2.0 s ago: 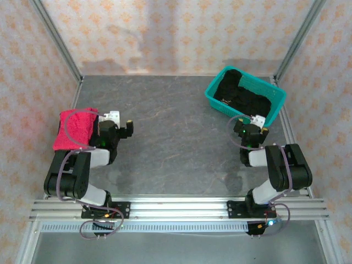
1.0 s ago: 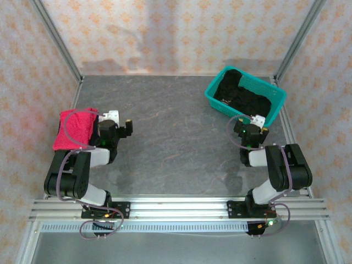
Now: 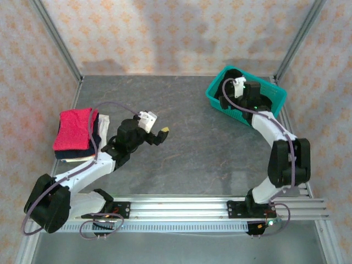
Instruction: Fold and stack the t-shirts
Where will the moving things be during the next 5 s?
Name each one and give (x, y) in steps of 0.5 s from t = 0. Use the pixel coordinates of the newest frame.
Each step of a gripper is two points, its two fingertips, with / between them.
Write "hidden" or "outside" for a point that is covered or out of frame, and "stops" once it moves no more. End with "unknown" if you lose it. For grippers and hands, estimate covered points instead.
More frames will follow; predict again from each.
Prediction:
black t-shirt with printed emblem: (241, 95) (244, 94) (246, 92) (250, 94) (255, 96) (262, 92) (262, 92) (262, 93) (262, 93) (259, 90) (240, 82)
teal plastic basket: (246, 96) (248, 96) (250, 95) (255, 96) (260, 97) (268, 92) stops
robot's left gripper: (149, 115)/(166, 127) (151, 117)/(167, 129) (151, 117)/(167, 129) (151, 117)/(168, 129) (153, 117)/(170, 129) (155, 117)/(171, 129) (163, 119)/(178, 133) (172, 119)/(186, 133) (172, 117)/(186, 132) (168, 115)/(183, 130) (164, 117)/(180, 131)
robot's right gripper: (224, 98)/(242, 94) (225, 103)/(229, 102) (224, 102)/(230, 100) (224, 102)/(227, 101) (230, 90)/(232, 90) (238, 81)/(240, 81) (234, 79)/(250, 82) (262, 87)/(275, 97) (260, 97)/(261, 97) (264, 75)/(264, 75) (226, 46)/(226, 46)

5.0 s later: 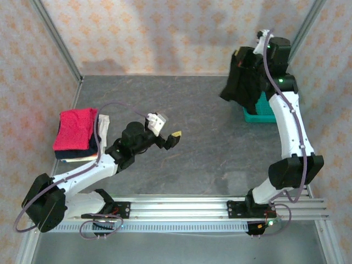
black t-shirt with printed emblem: (244, 81) (194, 94) (189, 117) (189, 119) (188, 118) (188, 113) (189, 114) (196, 113) (186, 112) (172, 76) (171, 101)
robot's left gripper: (165, 117)/(180, 131) (162, 118)/(178, 132) (139, 119)/(158, 121) (136, 130)/(154, 125) (150, 134)/(165, 128) (159, 137)/(170, 130) (168, 135)/(168, 135) (145, 109)/(145, 109) (119, 96)/(120, 96) (111, 64)/(112, 64) (111, 130)/(131, 123)
robot's right gripper: (239, 50)/(239, 50) (208, 46)/(208, 46) (216, 84)/(230, 90) (184, 111)/(196, 113) (195, 116)/(195, 116) (203, 100)/(203, 100) (210, 98)/(210, 98) (240, 83)/(240, 83) (245, 72)/(245, 72) (233, 48)/(233, 48) (213, 108)/(227, 109)

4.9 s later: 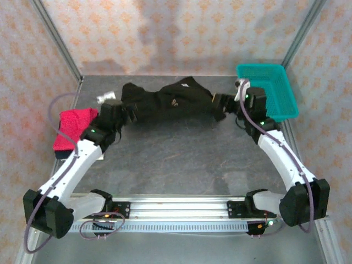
black t-shirt with printed emblem: (172, 101) (168, 101) (167, 101) (167, 101) (167, 101) (163, 104) stops
robot's left gripper: (111, 113)/(130, 106) (115, 119)/(133, 111) (135, 103)/(146, 98) (143, 106)/(144, 105) (136, 106)/(136, 106) (128, 140)/(130, 138) (125, 123)/(140, 113) (126, 121)/(137, 114) (131, 123)/(131, 122) (124, 120)/(124, 119) (122, 126)/(122, 126)
robot's right gripper: (216, 95)/(228, 96) (193, 109)/(209, 108) (191, 110)/(206, 109) (199, 109)/(215, 109) (204, 108)/(219, 108) (201, 110)/(217, 111) (200, 110)/(215, 111) (200, 110)/(215, 111) (202, 109)/(216, 111) (206, 112)/(214, 115) (209, 120)/(209, 120)

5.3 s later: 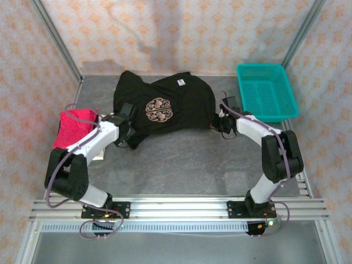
black t-shirt with printed emblem: (162, 107) (159, 114) (158, 116) (158, 116) (158, 116) (158, 116) (157, 118) (157, 118) (157, 119) (162, 112) (169, 106)
robot's left gripper: (121, 136)/(121, 136) (116, 162)/(123, 157) (109, 159)/(123, 146) (109, 158)/(123, 144) (118, 155)/(128, 140) (123, 150)/(123, 149) (120, 177)/(128, 163) (116, 173)/(125, 158) (121, 167)/(121, 166) (113, 133)/(113, 132) (111, 118)/(111, 118)
robot's right gripper: (212, 126)/(212, 126) (209, 131)/(219, 136) (206, 131)/(212, 140) (203, 136)/(203, 136) (204, 136)/(204, 137) (205, 136)/(205, 136) (204, 134)/(204, 134) (204, 134)/(204, 134) (204, 134)/(204, 134) (213, 111)/(213, 111) (228, 102)/(228, 102)

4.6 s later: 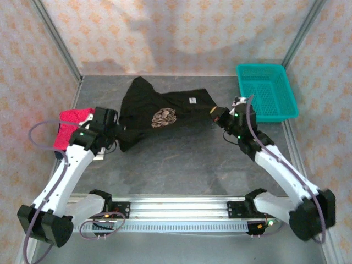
black t-shirt with printed emblem: (162, 112) (170, 105) (178, 97) (177, 102) (171, 112) (171, 128) (171, 130) (170, 135) stops
robot's left gripper: (113, 132)/(113, 132) (111, 118)/(111, 118) (125, 90)/(126, 90) (97, 41)/(97, 41) (105, 116)/(105, 115) (113, 156)/(113, 156) (111, 164)/(112, 164) (108, 173)/(113, 167) (103, 149)/(119, 136) (127, 108)/(134, 104) (138, 104)/(143, 101)
robot's right gripper: (213, 111)/(213, 111) (228, 102)/(228, 102) (219, 87)/(219, 87) (227, 26)/(227, 26) (220, 100)/(220, 100) (214, 147)/(214, 147) (218, 155)/(218, 155) (217, 167)/(224, 173) (216, 134)/(225, 140) (211, 109)/(214, 111) (215, 102)/(215, 102)

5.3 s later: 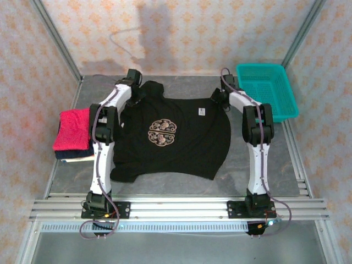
black t-shirt with printed emblem: (169, 135) (168, 130) (168, 129) (168, 128) (168, 125) (169, 121) stops
robot's left gripper: (135, 103)/(140, 100) (132, 100)/(141, 94) (122, 97)/(133, 90) (127, 126)/(130, 124) (130, 122)/(133, 120) (123, 112)/(133, 106) (105, 152)/(122, 141) (116, 177)/(124, 169) (120, 170)/(126, 164) (122, 168)/(122, 168) (122, 165)/(122, 164)
robot's right gripper: (215, 100)/(215, 100) (210, 91)/(215, 95) (211, 99)/(220, 105) (210, 132)/(213, 134) (210, 126)/(213, 127) (211, 119)/(221, 125) (214, 129)/(229, 136) (212, 136)/(226, 143) (209, 137)/(223, 144) (208, 138)/(222, 145) (212, 141)/(223, 148)

